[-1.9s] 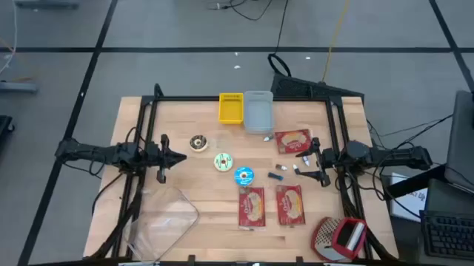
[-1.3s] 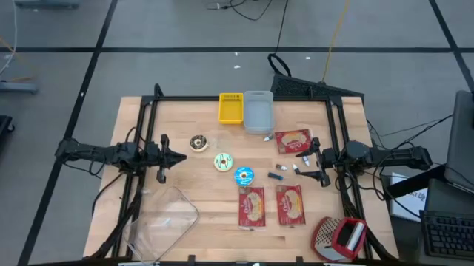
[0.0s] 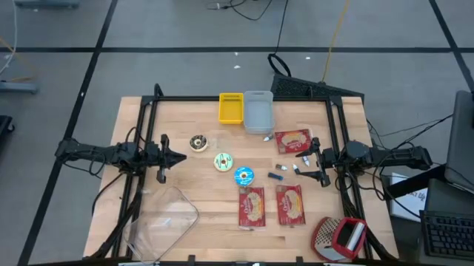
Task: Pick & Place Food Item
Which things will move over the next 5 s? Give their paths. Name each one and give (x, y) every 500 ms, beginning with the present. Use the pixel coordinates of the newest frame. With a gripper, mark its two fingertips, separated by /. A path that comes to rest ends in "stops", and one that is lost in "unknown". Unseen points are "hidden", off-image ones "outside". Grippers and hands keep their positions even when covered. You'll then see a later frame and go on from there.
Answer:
robot's right gripper: (299, 173)/(296, 158) (299, 173)/(296, 158) (299, 173)/(296, 158) (299, 173)/(296, 158) (299, 173)/(296, 158) (299, 173)/(296, 158) (299, 173)/(296, 158) (299, 173)/(296, 158) (299, 173)/(296, 158) (299, 173)/(296, 157) (310, 149)/(310, 132)

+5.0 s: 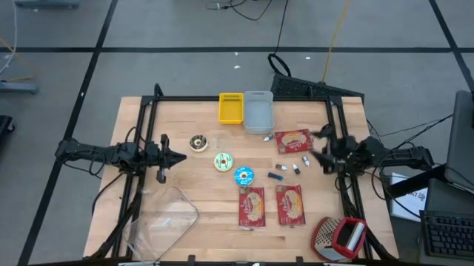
red snack packet: (293, 141) (293, 141) (293, 141) (293, 141) (293, 141) (293, 141) (294, 140) (291, 137) (288, 133) (281, 122) (274, 138)
robot's right gripper: (310, 149)/(310, 132) (314, 116)/(324, 107) (300, 116)/(307, 111) (280, 128)/(289, 119) (283, 138)/(294, 130) (278, 148)/(287, 139) (280, 148)/(285, 141) (281, 145)/(282, 143) (280, 136)/(280, 136) (282, 124)/(282, 124) (282, 126)/(282, 126)

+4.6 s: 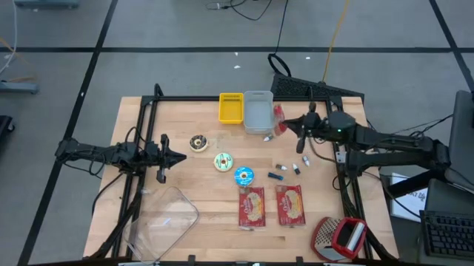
red snack packet: (279, 120) (273, 142) (266, 165) (262, 169) (258, 173) (255, 175) (250, 176) (236, 182) stops
robot's left gripper: (187, 157)/(187, 158) (187, 157)/(187, 158) (187, 157)/(187, 158) (187, 157)/(187, 158) (185, 155)/(185, 156) (191, 155)/(190, 156) (200, 159)/(199, 168) (222, 169)/(218, 179) (236, 177)/(232, 187) (236, 178)/(231, 188) (234, 183)/(233, 183)
robot's right gripper: (282, 122)/(282, 122) (280, 132)/(280, 132) (273, 169)/(273, 169) (269, 174)/(269, 174) (264, 178)/(264, 178) (261, 178)/(261, 178) (254, 180)/(254, 180) (242, 187)/(242, 187) stops

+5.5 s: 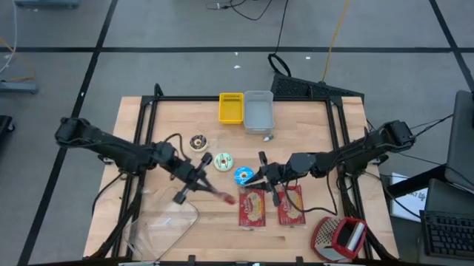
red snack packet: (221, 195) (181, 206) (175, 217) (178, 220) (179, 218) (180, 214) (174, 220) (169, 227) (163, 233) stops
robot's left gripper: (215, 193)/(215, 193) (174, 203)/(174, 203) (168, 215)/(168, 215) (174, 226)/(174, 226) (177, 224)/(177, 225) (183, 213)/(180, 219) (177, 216)/(172, 224) (167, 216)/(162, 225) (174, 205)/(170, 214) (183, 170)/(184, 178) (174, 151)/(174, 159)
robot's right gripper: (245, 187)/(244, 184) (248, 185)/(246, 180) (245, 172)/(244, 167) (244, 164)/(243, 159) (244, 165)/(243, 159) (244, 165)/(243, 160) (244, 165)/(243, 160) (244, 165)/(243, 160) (244, 165)/(243, 160) (244, 166)/(243, 161) (253, 185)/(252, 180)

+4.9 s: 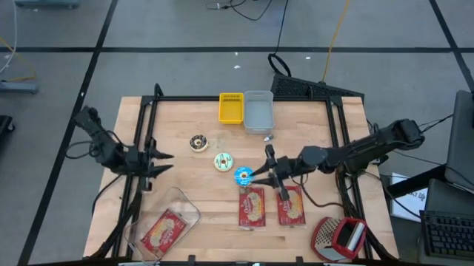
red snack packet: (290, 205) (290, 205) (290, 205) (290, 205) (290, 205) (290, 205) (291, 205) (281, 193) (264, 172) (253, 158) (247, 150)
robot's left gripper: (174, 157)/(173, 165) (182, 157)/(181, 165) (189, 153)/(189, 160) (189, 151)/(189, 159) (189, 151)/(189, 159) (190, 152)/(191, 160) (191, 153)/(192, 161) (191, 153)/(192, 161) (191, 150)/(192, 157) (198, 151)/(199, 158) (209, 155)/(210, 162)
robot's right gripper: (251, 182)/(250, 176) (256, 187)/(254, 181) (256, 188)/(254, 183) (264, 209)/(259, 195) (281, 197)/(284, 183) (286, 197)/(289, 186) (287, 194)/(288, 189) (283, 191)/(283, 191) (269, 169)/(269, 169) (257, 155)/(257, 155) (253, 139)/(253, 139)

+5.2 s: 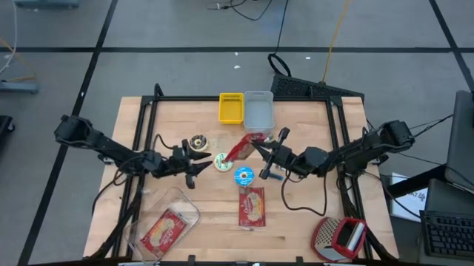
red snack packet: (244, 147) (244, 167) (244, 180) (244, 170) (244, 167) (245, 166) (246, 166) (246, 166) (245, 166) (235, 165) (222, 165)
robot's left gripper: (212, 154)/(213, 161) (220, 154)/(221, 167) (234, 159)/(234, 171) (239, 154)/(240, 166) (242, 147)/(244, 157) (239, 147)/(241, 157) (241, 154)/(242, 163) (240, 152)/(242, 162) (241, 153)/(242, 160) (241, 151)/(241, 152) (219, 149)/(219, 149)
robot's right gripper: (251, 140)/(251, 140) (246, 153)/(246, 153) (244, 171)/(244, 171) (244, 161)/(244, 161) (245, 161)/(245, 161) (244, 161)/(244, 161) (244, 162)/(244, 162) (244, 161)/(244, 161) (244, 161)/(244, 161) (244, 160)/(244, 160) (249, 163)/(250, 157)

